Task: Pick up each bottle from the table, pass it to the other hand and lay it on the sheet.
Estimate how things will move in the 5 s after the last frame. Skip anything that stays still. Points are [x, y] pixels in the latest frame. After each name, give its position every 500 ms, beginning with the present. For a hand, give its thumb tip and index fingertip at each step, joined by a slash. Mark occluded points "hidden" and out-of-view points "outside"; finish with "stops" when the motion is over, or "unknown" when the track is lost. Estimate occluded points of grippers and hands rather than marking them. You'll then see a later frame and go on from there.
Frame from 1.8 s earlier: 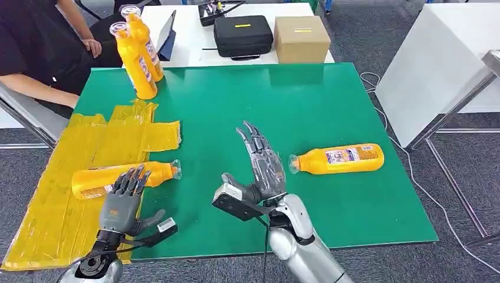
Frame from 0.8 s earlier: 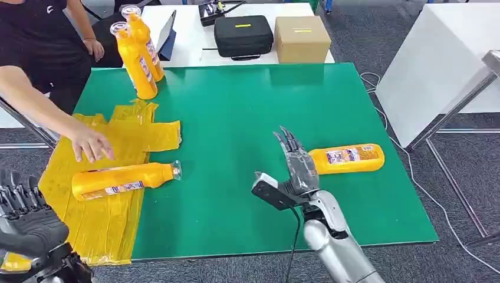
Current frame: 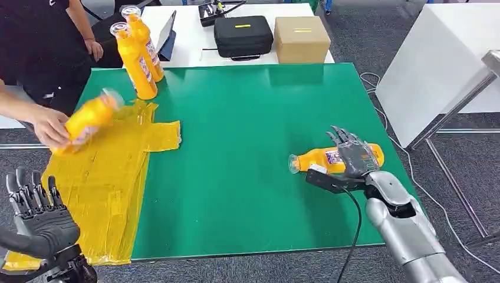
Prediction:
orange juice bottle: [86, 123] [100, 70] [107, 45] stops
orange juice bottle: [339, 159] [339, 159] [339, 159] [339, 159] [339, 159] [339, 159] [339, 159] [339, 159] [345, 165] [356, 172] [311, 160]
left robot hand: [0, 233]/[9, 175] [0, 228]/[9, 172] [0, 230]/[7, 174] [0, 234]/[7, 178] [0, 234]/[9, 179] [0, 231]/[10, 178] [0, 231]/[11, 179] [0, 232]/[13, 180] [0, 232]/[11, 181] [0, 233]/[10, 179] [9, 221]/[28, 176]
right robot hand: [319, 172]/[327, 131] [325, 163]/[331, 126] [353, 168]/[355, 131] [387, 187]/[383, 146] [389, 195]/[387, 154] [377, 185]/[383, 147] [366, 178]/[374, 140] [351, 170]/[355, 137] [353, 175]/[355, 151] [368, 186]/[367, 159] [323, 183]/[323, 148]
human hand on the left: [69, 120]/[69, 138] [96, 80]/[107, 91] [97, 79]/[107, 87] [84, 100]/[86, 108] stops

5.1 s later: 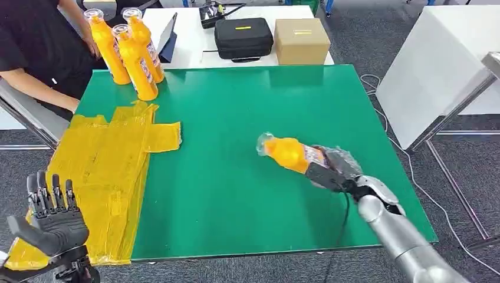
orange juice bottle: [302, 157] [234, 131] [176, 114] [159, 133] [151, 143] [149, 146] [143, 138] [135, 136] [124, 142] [120, 147] [117, 157]
left robot hand: [11, 219]/[31, 175] [79, 186]/[73, 149] [135, 159]/[108, 127] [142, 153]/[119, 123] [146, 149]/[124, 119] [146, 153]/[123, 122] [136, 158]/[109, 130] [135, 158]/[106, 128] [134, 160]/[105, 129] [137, 162]/[121, 123] [139, 164]/[123, 130]
right robot hand: [314, 182]/[314, 146] [248, 158]/[255, 123] [193, 143]/[204, 108] [179, 160]/[189, 122] [173, 168]/[182, 130] [173, 172]/[180, 133] [169, 164]/[174, 127] [162, 163]/[169, 128] [152, 167]/[159, 129] [149, 172]/[156, 132] [147, 182]/[153, 142]
human hand on the right: [91, 51]/[98, 59] [84, 29]/[92, 36] [78, 11]/[85, 17] [75, 11]/[82, 17] [73, 11]/[81, 17] [73, 12]/[80, 18] [73, 12]/[80, 18] [70, 8]/[76, 15] [44, 3]/[34, 3] [74, 31]/[75, 38] [85, 43]/[91, 52]

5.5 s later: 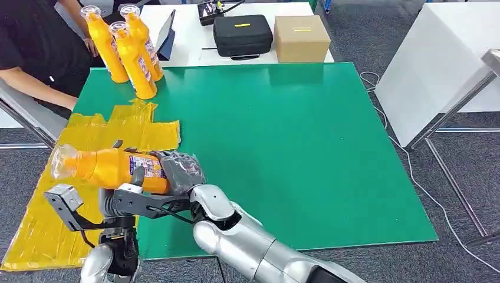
orange juice bottle: [115, 170] [118, 168] [118, 170] [110, 170] [126, 179] [134, 194] [125, 204] [117, 208] [121, 207] stops
left robot hand: [141, 167]/[120, 141] [143, 166]/[122, 139] [139, 167]/[118, 139] [136, 167]/[102, 140] [151, 187]/[129, 150] [156, 207]/[145, 165] [153, 217]/[137, 177] [152, 220]/[129, 183] [155, 221]/[135, 185] [124, 212]/[95, 178] [35, 231]/[11, 185]
right robot hand: [146, 195]/[150, 152] [148, 198]/[155, 151] [176, 182]/[189, 137] [200, 159]/[213, 122] [211, 146]/[220, 112] [207, 142]/[212, 109] [196, 145]/[195, 111] [187, 149]/[182, 114] [184, 150]/[179, 115] [183, 149]/[178, 114] [193, 152]/[187, 111]
human hand on the left: [82, 101]/[84, 109] [82, 101]/[84, 109] [82, 101]/[84, 109] [82, 101]/[84, 109] [82, 101]/[84, 109] [82, 101]/[84, 109] [83, 101]/[85, 109] [84, 102]/[85, 110] [65, 105]/[67, 112] [78, 135]/[80, 146] [103, 183]/[92, 201]

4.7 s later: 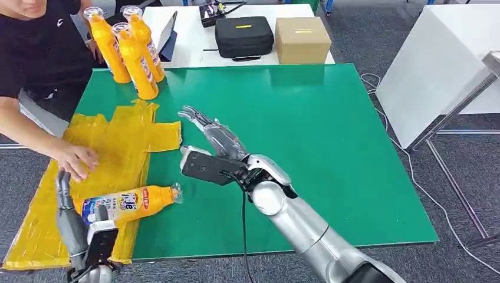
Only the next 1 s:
orange juice bottle: [123, 207] [117, 198] [95, 129]
left robot hand: [102, 206]/[67, 173] [34, 225]/[22, 164] [43, 208]/[48, 132]
right robot hand: [183, 149]/[178, 113] [211, 163]/[201, 111] [239, 168]/[229, 105]
human hand on the left: [95, 154]/[96, 167] [101, 177]/[88, 197] [94, 132]/[95, 146]

